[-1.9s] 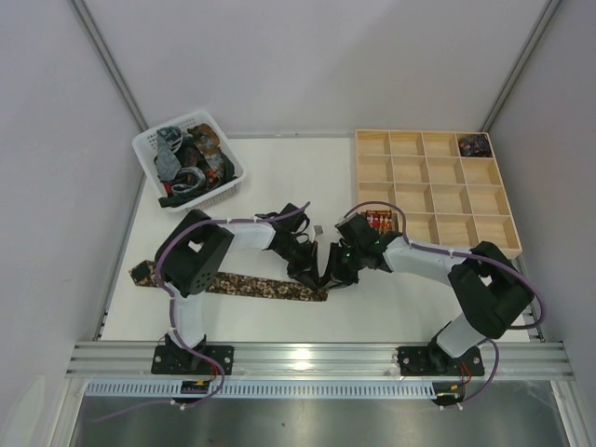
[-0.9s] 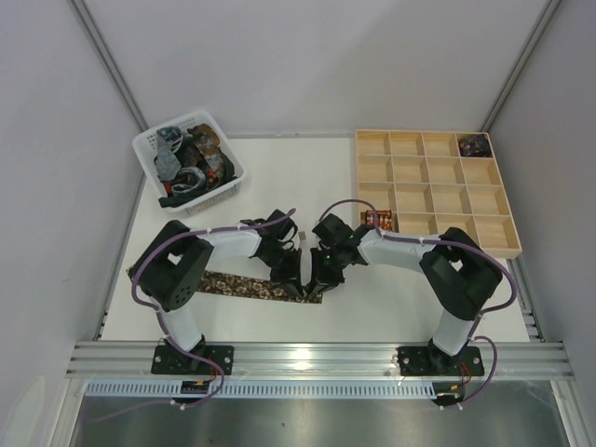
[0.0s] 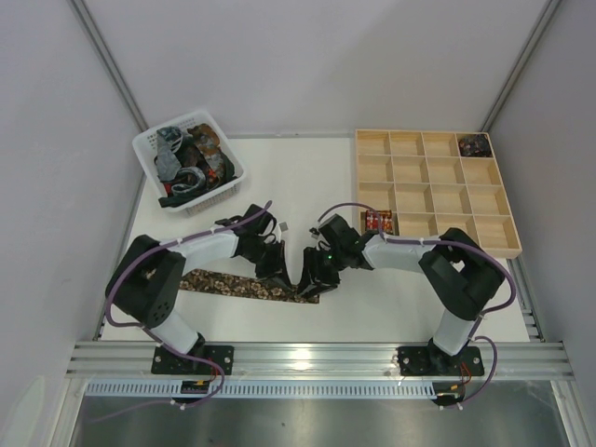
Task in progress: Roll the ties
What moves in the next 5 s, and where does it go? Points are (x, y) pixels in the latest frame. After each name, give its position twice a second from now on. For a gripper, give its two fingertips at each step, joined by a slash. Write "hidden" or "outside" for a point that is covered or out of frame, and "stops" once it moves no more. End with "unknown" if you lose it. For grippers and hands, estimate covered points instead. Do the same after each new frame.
brown floral tie: (221, 283) (220, 283) (220, 283) (220, 283) (220, 283) (225, 284) (232, 284) (238, 285) (236, 285) stops
robot's left gripper: (291, 287)/(291, 287) (296, 286)/(296, 286) (301, 287)/(301, 287) (300, 288)/(300, 288) (297, 287)/(297, 287) (298, 289)/(298, 289) (315, 294)/(315, 294) (318, 294)/(318, 294) (316, 296)/(316, 296) (305, 295)/(305, 295) (292, 286)/(292, 286)
robot's right gripper: (298, 292)/(308, 294) (303, 292)/(304, 292) (305, 290)/(308, 291) (308, 291)/(323, 295) (302, 289)/(312, 292) (308, 291)/(311, 292) (322, 295)/(325, 296) (325, 291)/(328, 291) (317, 293)/(320, 294) (310, 293)/(314, 294) (300, 292)/(311, 293)

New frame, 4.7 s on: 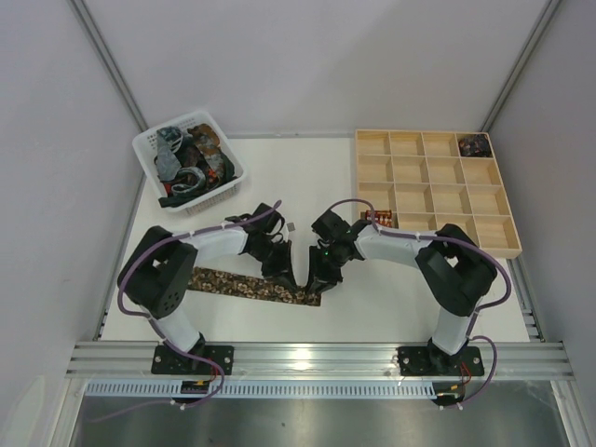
robot's right gripper: (308, 293)/(311, 294) (297, 291)/(309, 293) (298, 290)/(306, 292) (301, 288)/(302, 289) (302, 284)/(318, 283) (302, 299)/(312, 272) (301, 306)/(306, 277) (295, 299)/(299, 275) (296, 293)/(298, 282) (295, 299)/(302, 271) (298, 293)/(306, 265)

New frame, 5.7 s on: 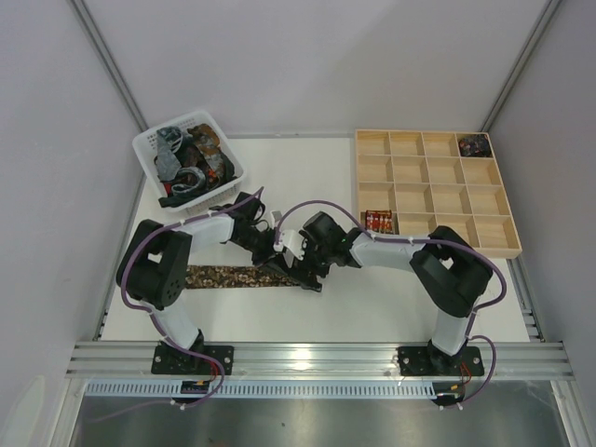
brown floral tie: (230, 277) (230, 277) (230, 277) (230, 277) (230, 277) (231, 277) (231, 277) (231, 277) (231, 277) (231, 277) (242, 280)
robot's left gripper: (289, 274)/(289, 274) (286, 272)/(287, 271) (285, 270)/(285, 270) (285, 269)/(285, 269) (287, 268)/(287, 268) (296, 268)/(296, 268) (299, 271)/(299, 271) (298, 270)/(298, 270) (297, 271)/(297, 271) (295, 274)/(295, 274) (307, 282)/(307, 282)
robot's right gripper: (303, 287)/(309, 260) (301, 285)/(306, 261) (301, 285)/(304, 269) (302, 286)/(305, 266) (300, 277)/(311, 247) (320, 254)/(342, 249) (313, 267)/(328, 272) (308, 270)/(319, 275) (302, 271)/(311, 276) (303, 273)/(306, 275) (317, 277)/(321, 279)

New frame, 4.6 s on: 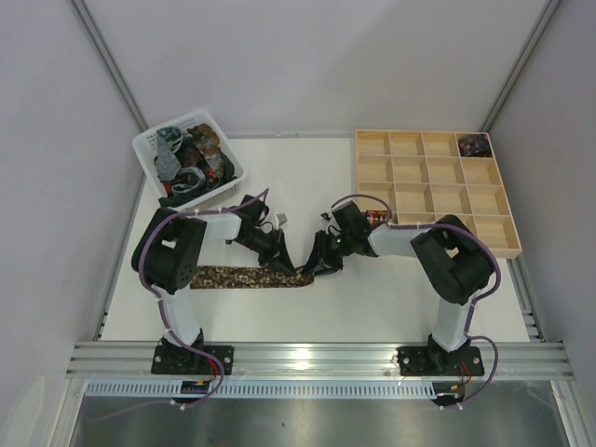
brown floral tie: (231, 277) (244, 281) (251, 282) (248, 283) (246, 283) (246, 281) (245, 279) (241, 278) stops
robot's left gripper: (296, 274)/(296, 274) (311, 283)/(311, 283) (320, 286)/(320, 286) (303, 287)/(303, 287) (305, 284)/(305, 284) (316, 279)/(316, 279) (305, 282)/(305, 282) (287, 284)/(287, 284) (288, 286)/(288, 286) (277, 284)/(278, 284) (271, 275)/(272, 275)
robot's right gripper: (304, 273)/(307, 274) (319, 279)/(323, 280) (325, 281)/(330, 282) (318, 280)/(323, 280) (315, 279)/(320, 279) (313, 276)/(318, 276) (309, 280)/(314, 280) (300, 278)/(307, 278) (292, 278)/(306, 278) (286, 274)/(301, 274) (276, 277)/(287, 279)

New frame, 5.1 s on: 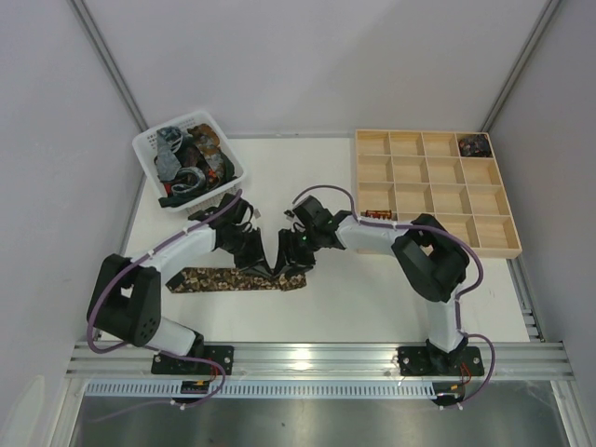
brown floral tie: (237, 279) (237, 279) (236, 279) (235, 278) (234, 277) (243, 281) (258, 287) (266, 292) stops
robot's left gripper: (270, 273)/(271, 273) (288, 271)/(288, 271) (291, 276)/(291, 276) (285, 275)/(285, 275) (283, 275)/(283, 275) (283, 276)/(283, 275) (285, 284)/(285, 284) (299, 286)/(299, 286) (313, 281)/(313, 281) stops
robot's right gripper: (275, 274)/(286, 275) (296, 254)/(313, 255) (299, 273)/(313, 276) (293, 272)/(305, 275) (287, 276)/(293, 278) (296, 282)/(300, 284) (320, 287)/(325, 288) (330, 277)/(336, 278) (331, 281)/(337, 281) (323, 281)/(329, 280) (324, 281)/(330, 279)

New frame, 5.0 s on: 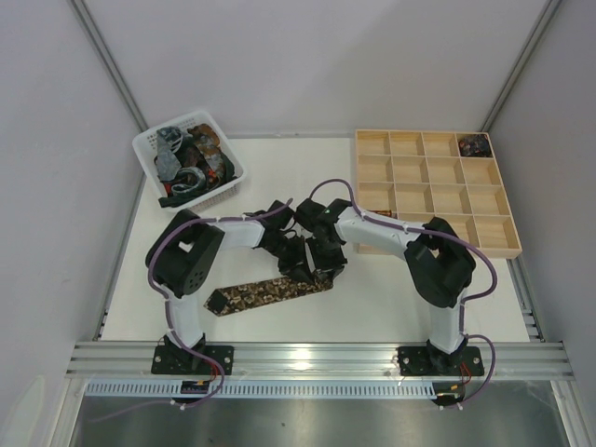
robot's left gripper: (314, 282)/(314, 282) (315, 281)/(315, 281) (316, 281)/(316, 281) (310, 281)/(310, 281) (303, 279)/(305, 279) (289, 279)/(291, 278) (271, 279)/(274, 278) (277, 272)/(279, 271) (291, 269)/(292, 268) (292, 274)/(294, 273) (289, 278)/(291, 277)
robot's right gripper: (324, 280)/(330, 279) (323, 279)/(329, 277) (315, 278)/(328, 274) (310, 279)/(327, 274) (307, 277)/(323, 271) (298, 277)/(312, 271) (281, 282)/(293, 277) (283, 275)/(294, 274) (292, 260)/(306, 261) (301, 268)/(317, 271) (300, 275)/(312, 278)

